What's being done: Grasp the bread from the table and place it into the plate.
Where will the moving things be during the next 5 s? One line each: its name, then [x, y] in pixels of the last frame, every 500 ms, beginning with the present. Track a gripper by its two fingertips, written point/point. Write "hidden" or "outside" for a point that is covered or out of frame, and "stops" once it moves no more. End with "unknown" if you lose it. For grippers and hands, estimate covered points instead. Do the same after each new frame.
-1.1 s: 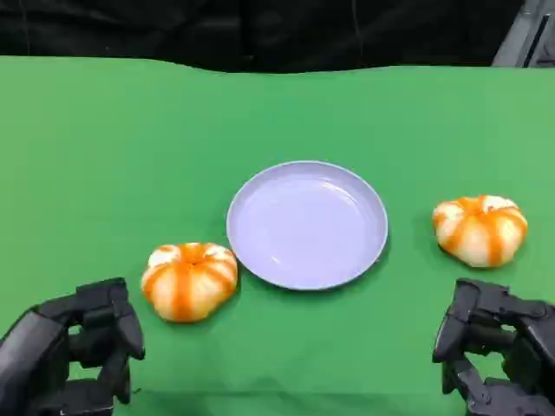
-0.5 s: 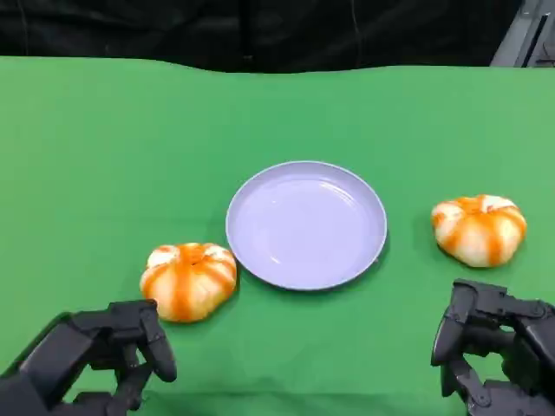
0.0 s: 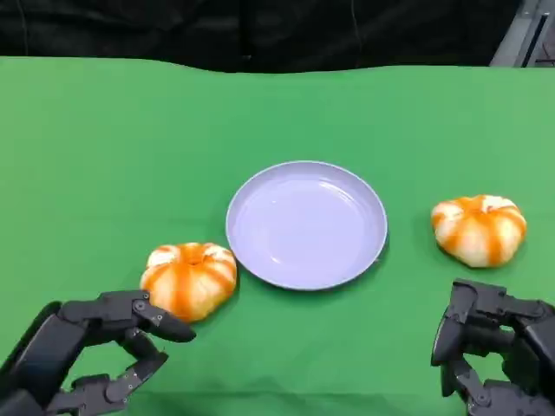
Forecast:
orange-striped bread bun: [189, 282] [189, 282] [189, 282] [189, 281] [191, 279] [192, 277] [193, 275] [194, 271] [200, 259] [226, 226] [281, 189]
left gripper: [165, 356]/[193, 335] [189, 326]/[205, 217] [190, 332]/[200, 221] [193, 332]/[201, 226] [200, 327]/[201, 229] [205, 322]/[202, 231] [207, 318]/[204, 233] [210, 309]/[207, 239] [217, 289]/[216, 243] [242, 259]/[241, 211] [291, 225]/[299, 173]

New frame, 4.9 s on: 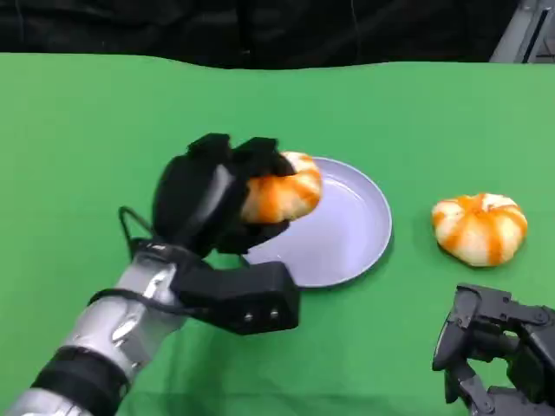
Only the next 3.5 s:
orange-striped bread bun: [276, 188] [296, 200] [293, 238] [285, 246] stops
left gripper: [287, 224]/[293, 172] [302, 234]/[317, 181] [291, 260]/[317, 194] [274, 268]/[303, 176] [214, 315]/[234, 241] [154, 361]/[165, 305] [135, 392]/[141, 343] [127, 413]/[130, 368]
right gripper: [450, 400]/[436, 367] [446, 404]/[432, 371] [438, 409]/[424, 376] [438, 408]/[424, 375] [438, 402]/[424, 368] [439, 396]/[425, 361] [443, 393]/[430, 359] [447, 393]/[434, 359]

